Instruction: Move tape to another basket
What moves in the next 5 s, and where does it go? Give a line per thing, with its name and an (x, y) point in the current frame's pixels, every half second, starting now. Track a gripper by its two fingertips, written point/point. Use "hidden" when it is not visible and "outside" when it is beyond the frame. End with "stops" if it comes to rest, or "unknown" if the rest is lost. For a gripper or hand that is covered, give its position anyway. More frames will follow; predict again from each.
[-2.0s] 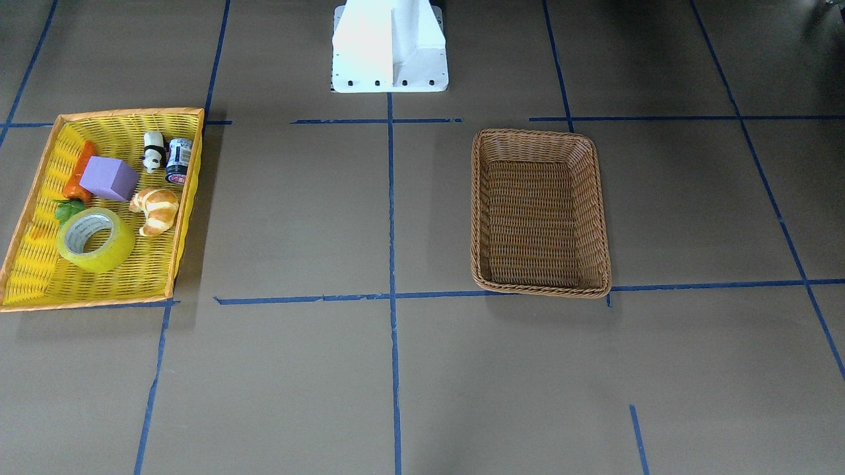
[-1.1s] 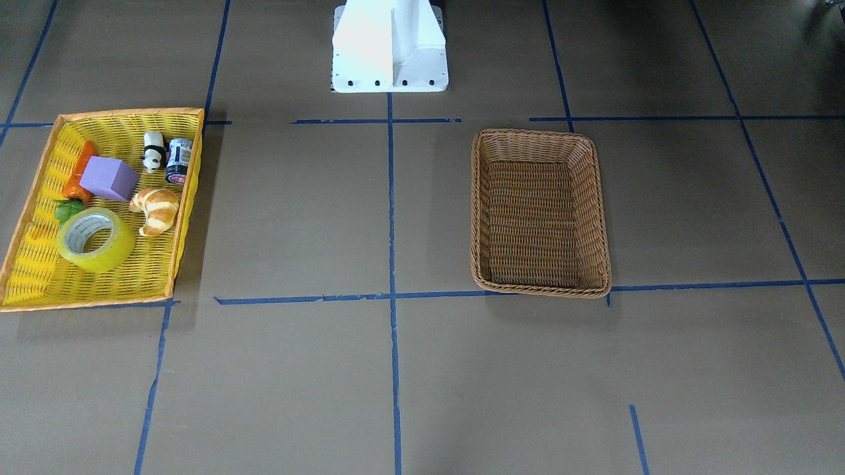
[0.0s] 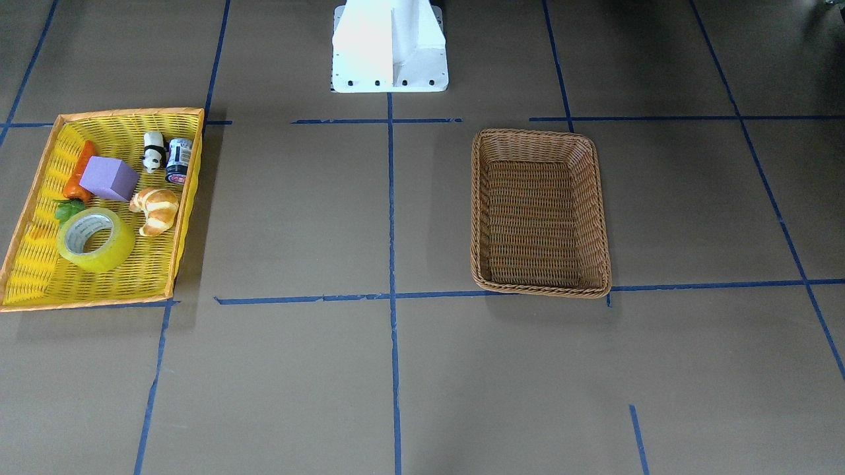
yellow tape roll: (96, 240) (96, 240) (96, 240) (96, 240) (96, 240) (96, 240) (96, 240) (96, 240) (108, 236) (139, 225) (169, 214)
robot's right gripper: outside outside outside (49, 232)/outside (86, 237)/(37, 243) (87, 237)/(38, 242) (95, 238)/(47, 242) (90, 242)/(56, 245) (79, 243)/(70, 244) (71, 240)/(61, 241) (115, 234)/(105, 235)

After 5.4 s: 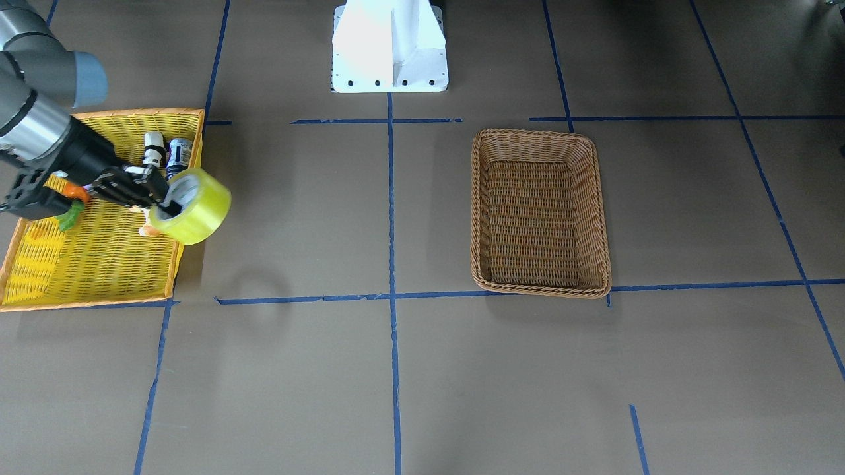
yellow tape roll: (191, 206) (269, 159) (297, 119) (317, 79) (350, 37) (363, 20) (371, 12) (380, 11) (388, 10) stops
robot's left gripper: outside/(843, 157) (773, 178)/(740, 168) (642, 165)/(615, 154) (518, 118)/(494, 100) (478, 71)/(470, 47) (437, 27)/outside (410, 12)/outside (396, 5)/outside outside outside outside
robot's right gripper: (179, 213)/(171, 214) (264, 168)/(258, 170) (286, 127)/(280, 131) (313, 97)/(309, 103) (355, 52)/(353, 60) (368, 34)/(366, 42) (373, 28)/(371, 36) (381, 24)/(379, 31) (389, 27)/(387, 34) stops

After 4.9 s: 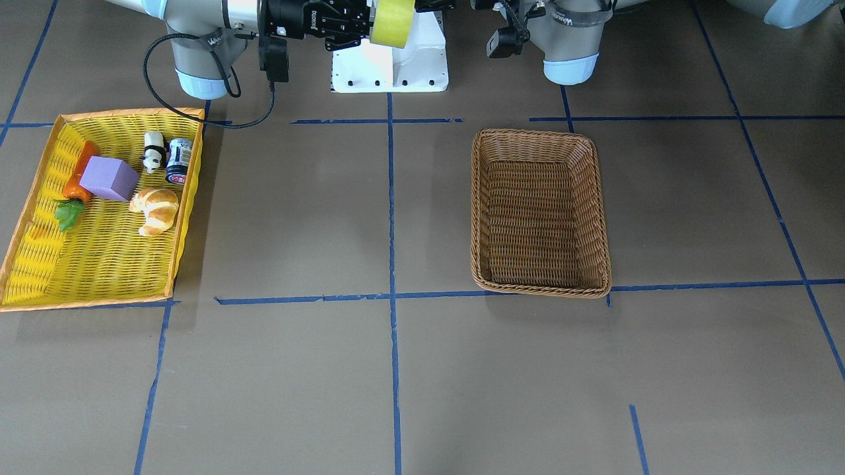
yellow tape roll: (393, 9) (393, 8) (393, 7) (392, 5) (430, 44) (472, 88) (512, 130) (530, 164) (542, 188) (544, 196) (546, 204)
robot's left gripper: outside outside outside outside (403, 7)/(403, 1) (459, 75)/(458, 70) (494, 133)/(490, 131) (508, 165)/(501, 163) (519, 193)/(511, 193) (516, 206)/(507, 206) (523, 207)/(513, 207)
robot's right gripper: (393, 25)/(391, 32) (393, 25)/(391, 32) (394, 20)/(389, 38) (390, 11)/(382, 46) (387, 10)/(379, 47) (370, 34)/(360, 69) (305, 102)/(284, 133) (236, 167)/(203, 188) (144, 208)/(99, 223) (57, 221)/outside outside

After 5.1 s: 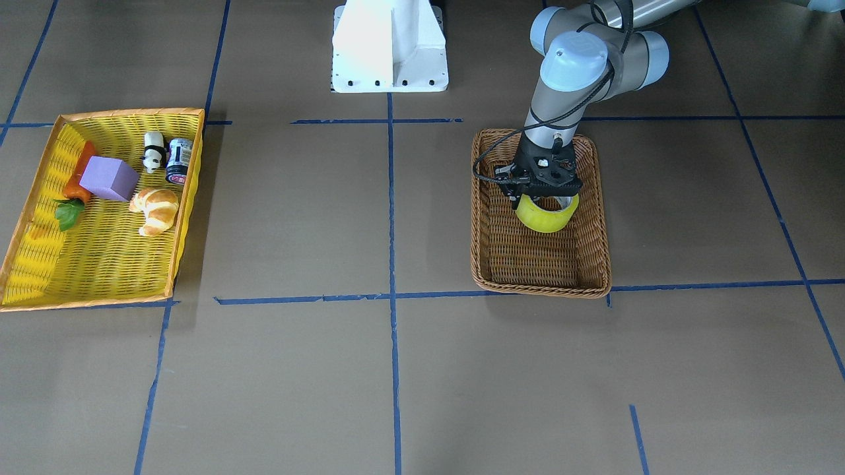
robot's left gripper: (524, 207)/(514, 207) (547, 206)/(505, 204) (599, 177)/(546, 171) (719, 169)/(663, 159) (824, 159)/(769, 152) outside outside outside outside stops

